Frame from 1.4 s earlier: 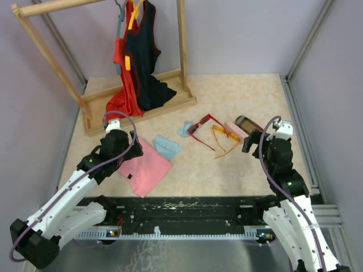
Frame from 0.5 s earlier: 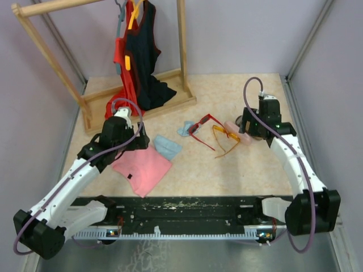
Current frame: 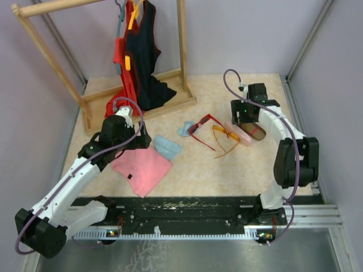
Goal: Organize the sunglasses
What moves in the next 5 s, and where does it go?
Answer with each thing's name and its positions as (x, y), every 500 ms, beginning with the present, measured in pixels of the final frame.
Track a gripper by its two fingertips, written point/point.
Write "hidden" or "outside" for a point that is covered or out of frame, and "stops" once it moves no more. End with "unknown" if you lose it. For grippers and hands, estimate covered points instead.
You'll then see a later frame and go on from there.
pink glasses case: (238, 133) (238, 133) (239, 133) (237, 134) (224, 138) (210, 142) (197, 139) (191, 138) (188, 137) (185, 134) (182, 134)
robot's left gripper: (131, 139)/(150, 139) (131, 139)/(150, 139) (132, 140)/(150, 139) (130, 139)/(148, 138) (125, 135)/(142, 132) (144, 135)/(159, 137) (165, 139)/(179, 146) (177, 140)/(190, 150) (183, 138)/(191, 145) (181, 134)/(190, 141) (175, 125)/(186, 132)
robot's right gripper: (233, 123)/(247, 121) (230, 126)/(240, 124) (231, 130)/(240, 128) (234, 129)/(241, 126) (243, 109)/(251, 108) (213, 135)/(218, 135) (192, 138)/(197, 138) (190, 132)/(195, 134) (186, 134)/(191, 135) (187, 130)/(199, 128) (215, 125)/(230, 122)

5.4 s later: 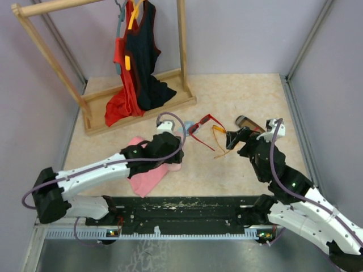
pink glasses case: (175, 152) (184, 164) (188, 164) (191, 164) (191, 164) (191, 164) (191, 164) (191, 163) (192, 157) (198, 149) (201, 139)
robot's left gripper: (170, 152)/(182, 154) (180, 164)/(193, 165) (184, 164)/(197, 165) (172, 145)/(189, 144) (135, 141)/(153, 138) (128, 147)/(146, 144) (127, 147)/(145, 144) (128, 148)/(146, 144) (129, 148)/(148, 145) (139, 141)/(156, 144) (157, 133)/(169, 146)
robot's right gripper: (227, 132)/(247, 137) (225, 140)/(246, 144) (224, 146)/(244, 150) (226, 148)/(246, 151) (194, 158)/(213, 157) (179, 157)/(197, 156) (182, 160)/(198, 159) (185, 162)/(198, 162) (186, 157)/(198, 156) (193, 147)/(204, 146) (198, 138)/(208, 132)

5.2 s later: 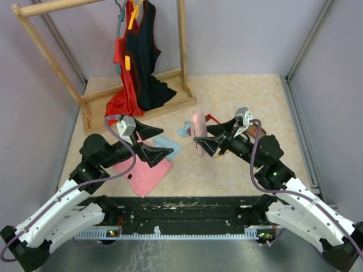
pink glasses case: (199, 134) (195, 134) (188, 135) (185, 135) (184, 129) (186, 117) (188, 113) (185, 136) (178, 155) (183, 157) (188, 155)
robot's left gripper: (164, 131)/(173, 149) (173, 132)/(175, 157) (180, 124)/(181, 149) (184, 125)/(184, 148) (185, 129)/(184, 145) (170, 109)/(180, 117) (161, 107)/(178, 116) (133, 119)/(151, 128) (128, 131)/(146, 137) (124, 133)/(143, 137) (121, 134)/(141, 137)
robot's right gripper: (196, 136)/(204, 127) (194, 140)/(198, 124) (186, 142)/(188, 125) (184, 142)/(185, 125) (184, 140)/(186, 124) (184, 113)/(193, 105) (188, 114)/(199, 109) (192, 139)/(199, 128) (186, 160)/(188, 147) (181, 162)/(186, 149) (186, 159)/(185, 148)

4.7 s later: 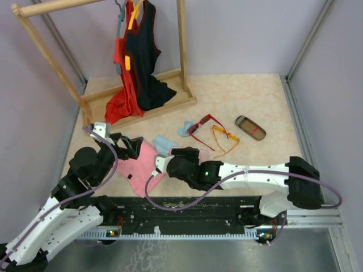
pink glasses case: (189, 155) (187, 156) (186, 158) (187, 161) (187, 163) (188, 164) (188, 164) (188, 164) (186, 159) (184, 153) (183, 149)
robot's left gripper: (122, 133)/(142, 137) (121, 134)/(141, 138) (122, 135)/(142, 139) (125, 135)/(144, 139) (128, 136)/(146, 140) (152, 146)/(167, 150) (168, 156)/(178, 159) (170, 161)/(179, 164) (165, 155)/(175, 159) (159, 151)/(170, 154) (157, 150)/(169, 153)
robot's right gripper: (186, 160)/(188, 148) (186, 160)/(184, 149) (186, 161)/(184, 151) (187, 168)/(186, 151) (184, 180)/(185, 160) (194, 157)/(209, 149) (204, 164)/(212, 164) (204, 163)/(209, 163) (206, 157)/(206, 157) (202, 147)/(202, 147) (197, 142)/(200, 141)

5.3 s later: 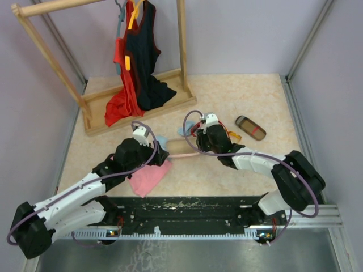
light blue cleaning cloth: (167, 147) (167, 147) (167, 147) (167, 147) (167, 147) (166, 147) (164, 145) (166, 134) (179, 132) (189, 164) (192, 180)
robot's left gripper: (155, 150)/(168, 153) (153, 149)/(167, 152) (146, 148)/(161, 149) (127, 144)/(143, 144) (124, 145)/(141, 145) (121, 145)/(138, 144) (120, 144)/(136, 143) (119, 144)/(136, 143) (125, 145)/(142, 144) (130, 147)/(146, 146) (126, 149)/(142, 147)
robot's right gripper: (197, 141)/(203, 139) (211, 134)/(219, 133) (199, 123)/(207, 121) (163, 135)/(173, 128) (162, 143)/(171, 135) (159, 146)/(166, 138) (159, 140)/(159, 140) (157, 120)/(157, 120) (184, 121)/(185, 121) (194, 165)/(194, 165) (184, 171)/(187, 164)

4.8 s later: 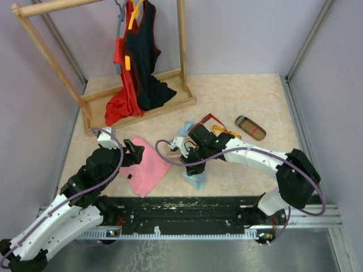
folded pink shirt: (142, 166) (142, 166) (142, 166) (142, 166) (142, 166) (141, 166) (137, 163) (126, 156) stops
robot's left gripper: (128, 148)/(143, 147) (127, 149)/(144, 147) (138, 151)/(155, 151) (161, 166)/(176, 171) (168, 171)/(179, 175) (168, 176)/(179, 179) (155, 173)/(169, 171) (147, 165)/(162, 164) (165, 173)/(178, 176) (170, 176)/(183, 179) (177, 177)/(177, 177)
robot's right gripper: (188, 175)/(188, 174) (188, 163)/(196, 152) (204, 150)/(218, 149) (211, 166)/(224, 167) (211, 168)/(222, 170) (208, 169)/(219, 170) (207, 169)/(218, 171) (206, 168)/(217, 170) (206, 167)/(217, 169) (206, 171)/(216, 172) (205, 172)/(215, 173)

